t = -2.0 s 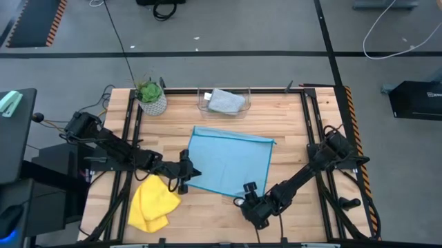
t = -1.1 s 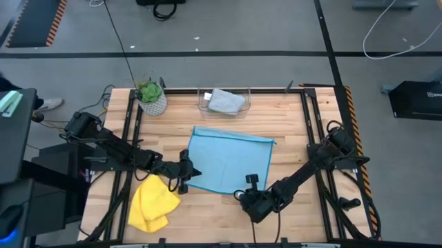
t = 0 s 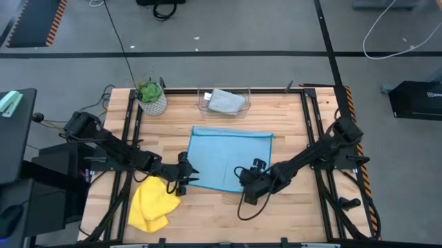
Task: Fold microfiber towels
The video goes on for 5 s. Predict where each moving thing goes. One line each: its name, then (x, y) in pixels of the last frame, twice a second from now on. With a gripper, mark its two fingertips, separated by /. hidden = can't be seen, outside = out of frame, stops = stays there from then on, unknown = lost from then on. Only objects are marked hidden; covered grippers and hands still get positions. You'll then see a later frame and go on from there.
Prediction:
blue microfiber towel: (228, 161) (227, 161) (227, 161) (227, 161) (227, 161) (227, 161) (226, 164) (226, 167) (225, 170) stops
robot's left gripper: (199, 173)/(199, 180) (193, 151)/(193, 152) (189, 130)/(193, 136) (195, 130)/(197, 133) (197, 131)/(197, 131) (197, 131)/(197, 131) (195, 128)/(195, 128) (189, 148)/(189, 148) (181, 169)/(181, 169) (181, 179)/(182, 185) (191, 164)/(191, 170)
robot's right gripper: (243, 186)/(246, 177) (264, 159)/(267, 151) (266, 141)/(270, 132) (265, 138)/(269, 130) (269, 143)/(271, 134) (271, 138)/(272, 133) (266, 132)/(266, 131) (262, 152)/(263, 152) (267, 174)/(267, 173) (268, 185)/(268, 181) (261, 173)/(263, 169)

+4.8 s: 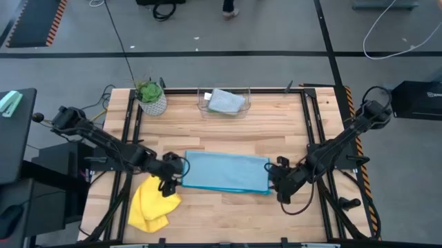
blue microfiber towel: (226, 172) (226, 172) (229, 171) (230, 170) (230, 169) (231, 168) (231, 168) (231, 168) (232, 168) (233, 168) (240, 179)
robot's left gripper: (182, 174)/(183, 184) (193, 161)/(193, 162) (196, 174)/(196, 174) (198, 177)/(198, 177) (189, 176)/(189, 177) (194, 188)/(194, 188) (191, 177)/(191, 177) (189, 180)/(189, 180) (188, 188)/(188, 188) (187, 192)/(187, 193) (195, 197)/(194, 201)
robot's right gripper: (269, 188)/(269, 180) (254, 168)/(254, 167) (253, 147)/(253, 147) (252, 152)/(252, 152) (251, 142)/(252, 141) (243, 138)/(243, 138) (241, 167)/(241, 166) (223, 204)/(222, 195) (214, 213)/(213, 203) (215, 202)/(215, 201) (236, 220)/(235, 219)

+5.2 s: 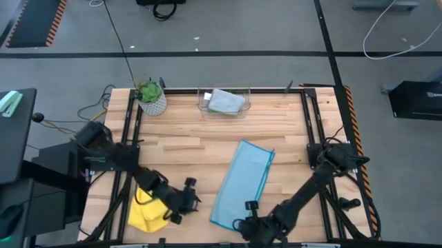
blue microfiber towel: (244, 187) (245, 189) (246, 190) (248, 192) (250, 188) (252, 183) (254, 181) (254, 181) (254, 181) (254, 181) (252, 171)
robot's left gripper: (200, 202)/(197, 211) (213, 219)/(208, 228) (215, 221)/(213, 224) (211, 218)/(211, 218) (227, 185)/(227, 185) (238, 168)/(238, 168) (241, 159)/(241, 160) (240, 158)/(242, 164) (231, 174)/(230, 180) (233, 183)/(233, 183) (230, 187)/(230, 187)
robot's right gripper: (242, 227)/(242, 227) (243, 228)/(243, 228) (241, 229)/(241, 229) (248, 236)/(248, 235) (256, 211)/(256, 211) (264, 188)/(264, 188) (268, 179)/(268, 179) (270, 176)/(277, 173) (266, 177)/(269, 174) (258, 162)/(258, 162) (252, 150)/(252, 150)

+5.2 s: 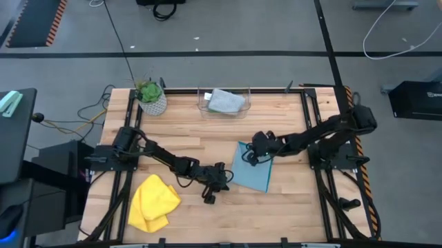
blue microfiber towel: (251, 167) (247, 167) (243, 167) (241, 167) (241, 167) (241, 166) (240, 165) (238, 164) (235, 164) (232, 169) (229, 169)
robot's left gripper: (228, 190)/(228, 190) (221, 179)/(220, 179) (213, 179)/(213, 180) (214, 180)/(214, 182) (232, 187)/(231, 193) (234, 186)/(233, 193) (232, 185)/(232, 186) (235, 184)/(235, 185) (231, 182)/(231, 182) (218, 186)/(218, 186) (209, 173)/(209, 173)
robot's right gripper: (249, 147)/(249, 147) (246, 151)/(246, 151) (223, 158)/(224, 158) (242, 167)/(242, 166) (265, 181)/(264, 172) (265, 180)/(263, 170) (261, 183)/(260, 171) (260, 181)/(258, 170) (259, 178)/(258, 174) (254, 179)/(254, 178) (244, 167)/(244, 166)

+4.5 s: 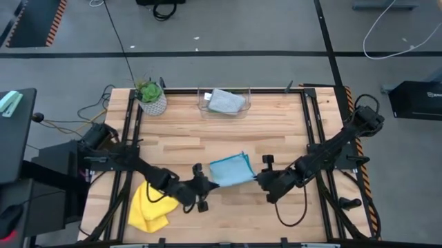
robot's left gripper: (218, 186)/(218, 186) (209, 173)/(209, 173) (207, 162)/(208, 162) (205, 155)/(209, 161) (209, 151)/(210, 155) (221, 154)/(221, 154) (219, 155)/(219, 156) (219, 153)/(219, 153) (212, 165)/(211, 174) (213, 166)/(212, 174) (213, 165)/(212, 166)
robot's right gripper: (254, 179)/(254, 178) (244, 167)/(244, 166) (242, 158)/(242, 157) (244, 158)/(244, 156) (248, 161)/(250, 152) (237, 157)/(238, 156) (237, 158)/(237, 158) stops

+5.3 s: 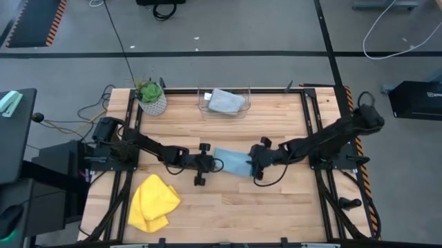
blue microfiber towel: (233, 162) (236, 161) (238, 160) (237, 143) (231, 113) (225, 102) stops
robot's left gripper: (215, 165)/(215, 165) (221, 164)/(221, 165) (223, 162)/(223, 162) (213, 149)/(213, 157) (198, 139)/(199, 146) (197, 135)/(198, 140) (197, 130)/(198, 135) (196, 130)/(198, 136) (196, 137)/(197, 139) (196, 153)/(196, 153) (184, 167)/(185, 170)
robot's right gripper: (246, 162)/(248, 155) (235, 175)/(238, 163) (234, 169)/(236, 163) (236, 146)/(236, 145) (229, 101)/(229, 100) (222, 97)/(223, 96) (223, 98)/(223, 97) (222, 94)/(225, 86) (220, 96)/(221, 94) (214, 94)/(214, 94) (213, 113)/(213, 113)

